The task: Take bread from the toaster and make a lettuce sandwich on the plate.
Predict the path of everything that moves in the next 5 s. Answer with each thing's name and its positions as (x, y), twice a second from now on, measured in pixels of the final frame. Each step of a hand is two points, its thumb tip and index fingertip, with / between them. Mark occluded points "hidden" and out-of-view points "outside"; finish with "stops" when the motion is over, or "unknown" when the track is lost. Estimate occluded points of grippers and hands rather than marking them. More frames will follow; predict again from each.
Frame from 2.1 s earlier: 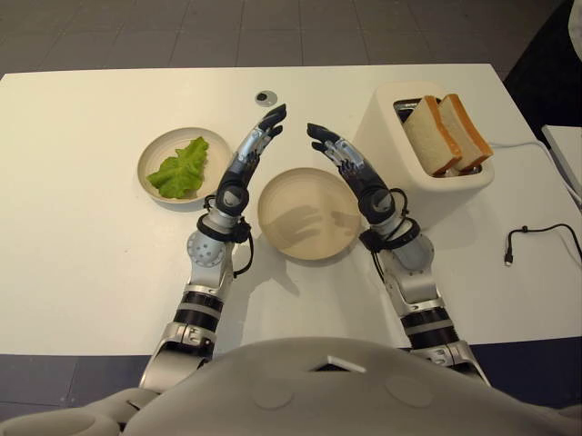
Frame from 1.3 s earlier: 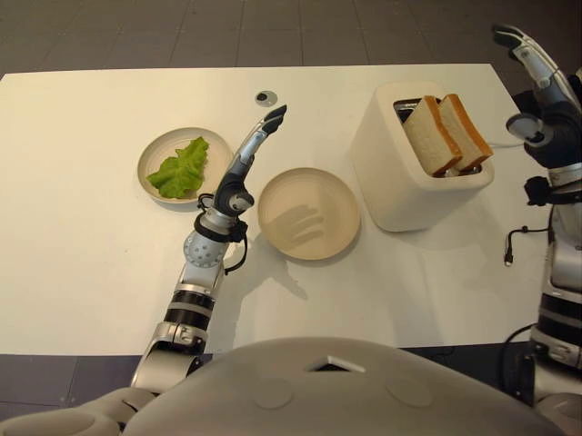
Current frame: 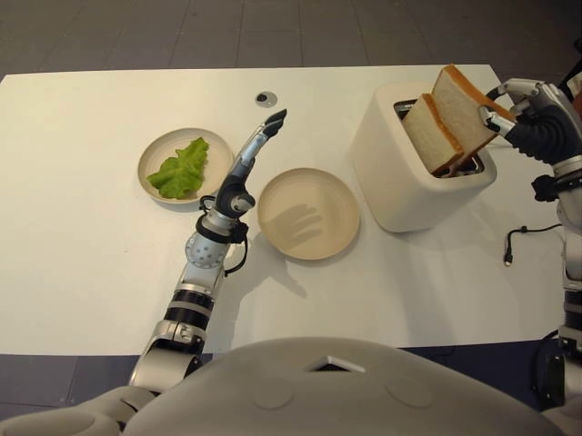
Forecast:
white bread slice: (467, 116) (473, 102) (340, 146) (320, 184) (300, 222) (284, 252) stops
green lettuce leaf: (181, 170) (181, 170) (181, 170) (184, 170) (187, 170) (199, 174) (247, 197) (275, 217) (274, 232) (272, 247) (272, 250)
round beige plate: (309, 213) (309, 213) (309, 213) (301, 226) (293, 239) (286, 249) stops
left robot hand: (248, 203)/(286, 111) (241, 194)/(267, 109) (205, 153)/(177, 107) (205, 165)/(179, 125) (206, 177)/(181, 143) (214, 189)/(193, 161) (249, 196)/(244, 181) (272, 207)/(279, 191) (274, 223)/(290, 188) (277, 240)/(301, 185) (281, 245)/(305, 188)
right robot hand: (482, 111)/(488, 95) (497, 76)/(488, 59) (372, 121)/(353, 107) (353, 162)/(330, 139) (334, 203)/(307, 171) (325, 230)/(296, 188) (357, 203)/(329, 145) (393, 186)/(362, 106) (436, 187)/(395, 74) (478, 187)/(429, 42) (455, 176)/(435, 70)

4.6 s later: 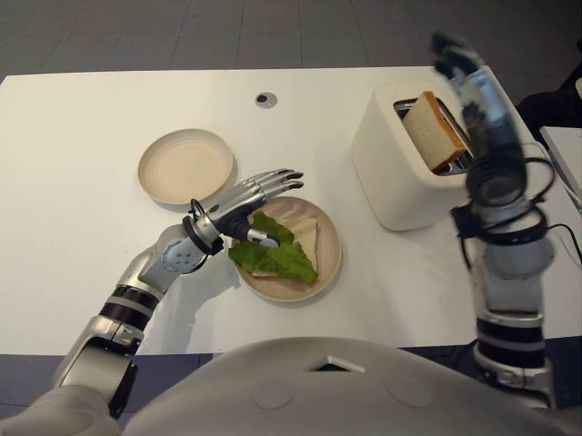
white bread slice: (284, 248) (284, 248) (284, 248) (284, 248) (284, 248) (284, 248) (286, 247) (287, 245) (288, 242) (286, 236) (285, 200)
white bread slice: (433, 134) (430, 134) (430, 134) (433, 125) (423, 87) (318, 205) (293, 236) (293, 236) (293, 232) (293, 223) (289, 188)
green lettuce leaf: (272, 250) (272, 250) (272, 250) (272, 250) (272, 250) (272, 250) (273, 248) (275, 245) (276, 241) (274, 234) (272, 197)
round beige plate: (286, 249) (286, 249) (286, 249) (286, 249) (286, 249) (286, 249) (288, 248) (289, 247) (289, 244) (287, 237) (282, 197)
left robot hand: (277, 243)/(303, 184) (281, 246)/(305, 188) (285, 248)/(307, 192) (282, 247)/(305, 191) (238, 201)/(261, 122) (108, 185)/(198, 71) (136, 218)/(227, 122) (209, 262)/(281, 198) (252, 298)/(297, 267) (251, 324)/(256, 325) (277, 272)/(285, 267)
right robot hand: (486, 187)/(436, 35) (447, 173)/(435, 78) (419, 156)/(439, 108) (431, 131)/(442, 101) (441, 72)/(454, 42) (332, 181)/(337, 162) (327, 191)/(317, 173) (355, 166)/(329, 145) (365, 201)/(338, 185) (349, 328)/(342, 328) (303, 267)/(296, 260)

